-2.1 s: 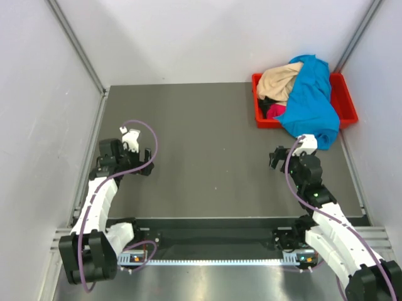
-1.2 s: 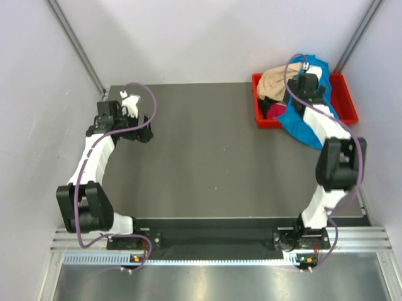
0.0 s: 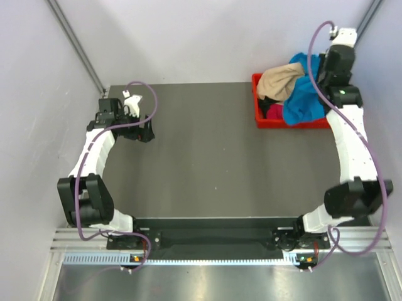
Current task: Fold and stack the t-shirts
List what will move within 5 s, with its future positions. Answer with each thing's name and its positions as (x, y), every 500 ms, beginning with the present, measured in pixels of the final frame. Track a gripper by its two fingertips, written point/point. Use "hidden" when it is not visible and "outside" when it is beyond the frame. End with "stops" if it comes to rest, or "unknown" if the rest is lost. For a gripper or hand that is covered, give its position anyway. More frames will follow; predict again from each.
blue t-shirt: (310, 95) (292, 100) (190, 158) (190, 159) (191, 160) (191, 160) (191, 160) (196, 149) (206, 134) (231, 138) (222, 146)
robot's left gripper: (137, 132)/(154, 136) (133, 128)/(151, 133) (123, 125)/(143, 130) (154, 139)/(169, 145) (187, 129)/(199, 138) (196, 139)/(196, 139) (191, 136)/(191, 136) (131, 109)/(131, 109) (110, 111)/(110, 111) (141, 155)/(141, 155) (140, 169)/(140, 169)
robot's right gripper: (329, 70)/(329, 70) (278, 50)/(278, 50) (178, 112)/(178, 112) (192, 125)/(202, 123) (205, 140)/(217, 140) (208, 140)/(212, 140) (210, 141)/(211, 141) (219, 123)/(219, 123) (263, 83)/(263, 83) (267, 39)/(267, 39) (184, 91)/(185, 91)

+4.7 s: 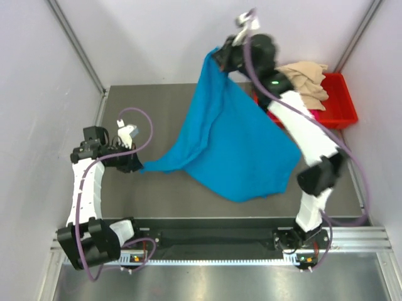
blue t-shirt: (230, 142) (214, 151) (210, 153) (210, 153) (206, 153) (187, 150) (182, 148) (184, 148) (186, 147) (179, 148) (165, 149)
robot's left gripper: (144, 167)/(144, 167) (132, 170)/(136, 171) (152, 148)/(162, 156) (176, 148)/(182, 155) (169, 148)/(169, 148) (110, 146)/(110, 146) (107, 148)/(123, 150) (132, 179)/(143, 194) (141, 188)/(142, 190) (105, 150)/(105, 150) (79, 133)/(79, 133)
robot's right gripper: (211, 55)/(211, 55) (176, 101)/(189, 100) (230, 139)/(246, 139) (243, 192)/(258, 194) (247, 195)/(247, 195) (255, 185)/(255, 185) (255, 164)/(255, 164) (266, 163)/(266, 163) (265, 164)/(265, 164) (259, 154)/(259, 154) (277, 154)/(277, 154)

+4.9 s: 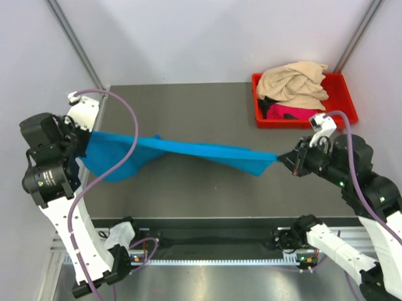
blue t-shirt: (166, 154) (158, 109) (155, 80) (169, 120) (183, 159) (181, 165) stops
robot's left gripper: (80, 134)/(80, 134) (76, 99)/(76, 99) (58, 52)/(58, 52) (99, 130)/(99, 130) (116, 200)/(116, 200) (107, 189)/(122, 201) (114, 132)/(127, 134) (119, 118)/(132, 120) (124, 121)/(134, 124) (127, 124)/(138, 127) (131, 128)/(132, 128)
robot's right gripper: (278, 155)/(278, 155) (245, 78)/(245, 78) (255, 28)/(255, 28) (262, 130)/(262, 130) (267, 186)/(267, 186) (260, 180)/(272, 182) (241, 108)/(246, 108) (227, 113)/(235, 111) (227, 115)/(229, 115) (233, 114)/(233, 114) (240, 109)/(240, 109)

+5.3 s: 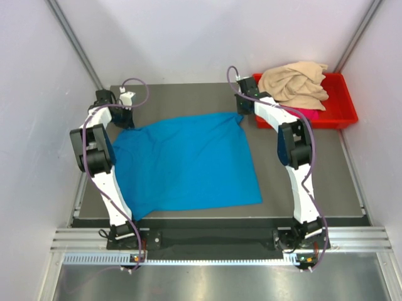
blue t-shirt: (182, 166) (181, 163) (177, 157) (174, 149) (171, 143) (171, 143) (171, 143) (171, 143) (171, 141) (172, 134) (173, 129)
robot's left gripper: (134, 127)/(134, 127) (128, 111)/(128, 111) (114, 113)/(114, 113) (113, 90)/(113, 90) (108, 113)/(126, 115) (110, 168)/(125, 178) (109, 201)/(122, 213) (112, 200)/(117, 205) (110, 186)/(110, 186) (109, 149)/(109, 149) (113, 133)/(113, 133)
robot's right gripper: (241, 113)/(241, 113) (242, 109)/(242, 109) (239, 105)/(239, 105) (240, 100)/(241, 100) (243, 102)/(257, 102) (244, 164)/(259, 162) (241, 185)/(255, 183) (240, 181)/(241, 181) (241, 179)/(241, 179) (240, 153)/(240, 153) (240, 138)/(240, 138)

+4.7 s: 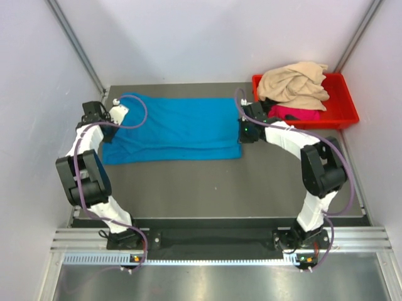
blue t-shirt: (173, 130) (173, 128) (173, 128) (175, 129) (182, 138) (188, 146) (188, 149) stops
robot's left gripper: (110, 138)/(110, 138) (111, 131)/(111, 131) (93, 130)/(110, 134) (98, 156)/(114, 158) (114, 158)/(114, 158) (122, 186)/(122, 186) (111, 168)/(122, 172) (121, 160)/(131, 160) (124, 159)/(131, 158) (127, 158)/(132, 157) (129, 156)/(130, 155)
robot's right gripper: (239, 142)/(239, 142) (240, 138)/(241, 138) (240, 146)/(250, 147) (237, 153)/(242, 154) (242, 160)/(242, 160) (263, 173)/(263, 173) (245, 159)/(256, 157) (160, 168)/(163, 160) (145, 175)/(147, 168) (148, 177)/(149, 175) (150, 174)/(151, 172)

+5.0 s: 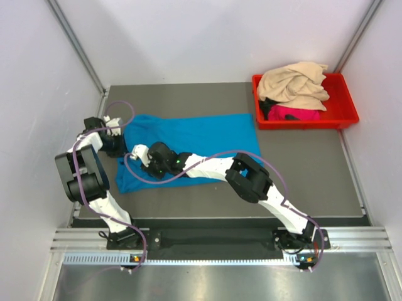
robot's left gripper: (129, 156)/(130, 155) (129, 156)/(130, 155) (129, 156)/(130, 155) (129, 155)/(129, 155) (129, 146)/(129, 146) (128, 143)/(134, 142) (112, 135)/(128, 135) (124, 178)/(138, 188) (127, 178)/(137, 187) (129, 180)/(129, 180) (126, 184)/(126, 184)
robot's right gripper: (150, 174)/(151, 172) (149, 174)/(151, 171) (149, 172)/(150, 168) (150, 168)/(150, 168) (157, 150)/(157, 150) (161, 139)/(161, 139) (176, 137)/(184, 133) (247, 165)/(258, 165) (260, 178)/(262, 178) (270, 184)/(270, 184) (255, 176)/(263, 178)

